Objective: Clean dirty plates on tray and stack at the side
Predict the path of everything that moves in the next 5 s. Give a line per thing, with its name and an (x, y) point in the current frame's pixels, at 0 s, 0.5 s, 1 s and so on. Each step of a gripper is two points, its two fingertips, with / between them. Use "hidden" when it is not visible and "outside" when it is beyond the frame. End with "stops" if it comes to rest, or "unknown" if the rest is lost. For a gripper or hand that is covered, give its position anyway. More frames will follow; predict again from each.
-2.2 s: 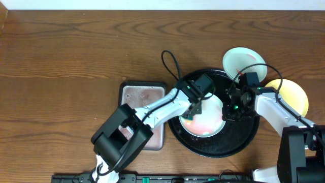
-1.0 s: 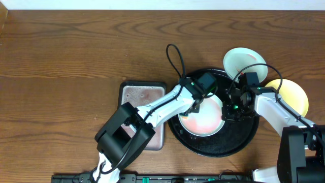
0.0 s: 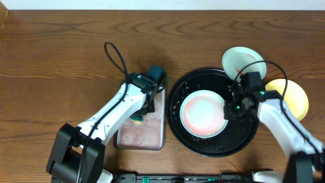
pale green plate: (204, 114) (211, 107) (211, 107) (212, 104) (212, 104) (216, 103) (216, 103) (216, 103) (216, 103) (217, 103) (229, 104)
robot's left gripper: (136, 109)/(137, 109) (127, 108)/(145, 105) (124, 107)/(146, 103) stops
robot's right gripper: (226, 114)/(226, 114) (238, 104)/(238, 104) (234, 103)/(234, 103) (229, 102)/(229, 102) (230, 101)/(230, 101) (232, 101)/(232, 101) (232, 101)/(232, 101) (232, 101)/(232, 101) (232, 101)/(232, 101) (232, 100)/(232, 100) (254, 102)/(254, 102)

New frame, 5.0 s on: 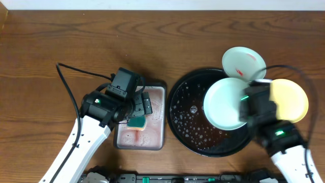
pale green plate: (229, 104) (278, 93) (280, 96) (283, 98) (285, 101) stops
pale green plate: (244, 65) (244, 65) (244, 65) (244, 65) (244, 65) (239, 67) (233, 74) (208, 111) stops
robot's right gripper: (254, 102)/(254, 102) (301, 109)/(301, 109) (311, 112)/(313, 116) (267, 72)/(286, 84) (254, 70)/(266, 80) (255, 79)/(256, 79) (256, 78)/(256, 78) (227, 101)/(228, 100) (225, 93)/(239, 91) (216, 86)/(225, 81) (210, 95)/(214, 90)

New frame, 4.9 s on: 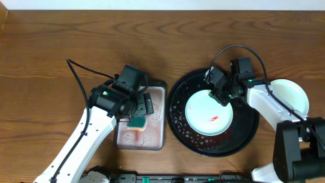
pale green plate: (209, 112) (209, 110) (210, 108) (205, 107) (204, 108) (206, 111) stops
robot's left gripper: (124, 110)/(148, 106) (124, 110)/(148, 106) (124, 110)/(148, 106) (124, 110)/(148, 106) (124, 110)/(148, 106) (123, 109)/(147, 106) (132, 115)/(140, 114) (138, 117)/(139, 117) (131, 108)/(145, 106) (130, 113)/(139, 112) (127, 116)/(141, 114)
robot's right gripper: (210, 95)/(215, 88) (215, 89)/(215, 89) (213, 86)/(216, 82) (213, 89)/(213, 89) (224, 97)/(224, 97) (227, 108)/(236, 109) (223, 98)/(232, 97) stops

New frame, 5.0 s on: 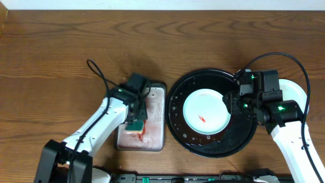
green and yellow sponge: (135, 126) (150, 115) (166, 105) (190, 106) (204, 116) (202, 116) (202, 113) (214, 115) (205, 110) (192, 108) (195, 107)
robot's left gripper: (127, 116)/(141, 114) (135, 121)/(137, 120) (151, 97)/(153, 97) (193, 102)/(194, 102) (209, 118)/(211, 118) (184, 111)/(185, 111) (208, 107)/(209, 107) (214, 114)/(215, 114) (199, 100)/(200, 100) (183, 102)/(184, 102) (199, 102)/(200, 102)
robot's right gripper: (224, 98)/(232, 98) (226, 101)/(234, 101) (229, 106)/(236, 107) (226, 110)/(226, 110) stops

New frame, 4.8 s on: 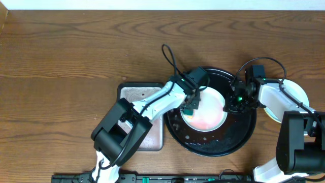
green and yellow sponge: (189, 108) (204, 105) (211, 111) (201, 114) (187, 106) (162, 104) (139, 116) (136, 122) (137, 125) stops
pale green plate: (204, 109) (204, 108) (205, 109) (205, 108) (204, 107) (205, 106) (209, 105) (212, 104) (212, 102) (212, 99) (213, 98)
robot's left gripper: (189, 104)/(190, 104) (208, 101)/(209, 101) (214, 112)/(215, 112) (199, 116)/(200, 116) (182, 100)/(184, 100) (161, 94)/(162, 94) (134, 106)/(135, 106) (128, 112)/(144, 109) (123, 111)/(145, 108) stops
robot's right gripper: (225, 110)/(225, 110) (226, 110)/(226, 110) (226, 110)/(226, 110) (226, 110)/(226, 110) (225, 109)/(225, 109) (226, 108)/(226, 108) (233, 99)/(233, 99) (233, 99)/(233, 99) (229, 101)/(229, 101) (232, 97)/(232, 97) (232, 97)/(232, 97)

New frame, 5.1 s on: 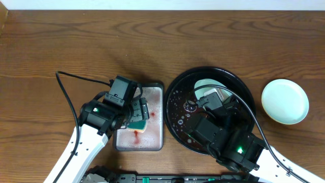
pale green plate: (213, 98) (213, 98) (214, 98) (214, 98) (214, 98) (214, 97) (219, 95) (244, 86) (279, 88) (286, 99) (286, 101)
robot's right gripper: (232, 97)/(232, 97) (232, 97)/(232, 97) (233, 97)/(233, 97) (232, 97)/(232, 97) (233, 97)/(233, 97) (233, 97)/(233, 97) (235, 96)/(235, 96) (259, 93)/(259, 93) (306, 103)/(306, 103) (301, 97)/(307, 107) (242, 90)/(253, 91)

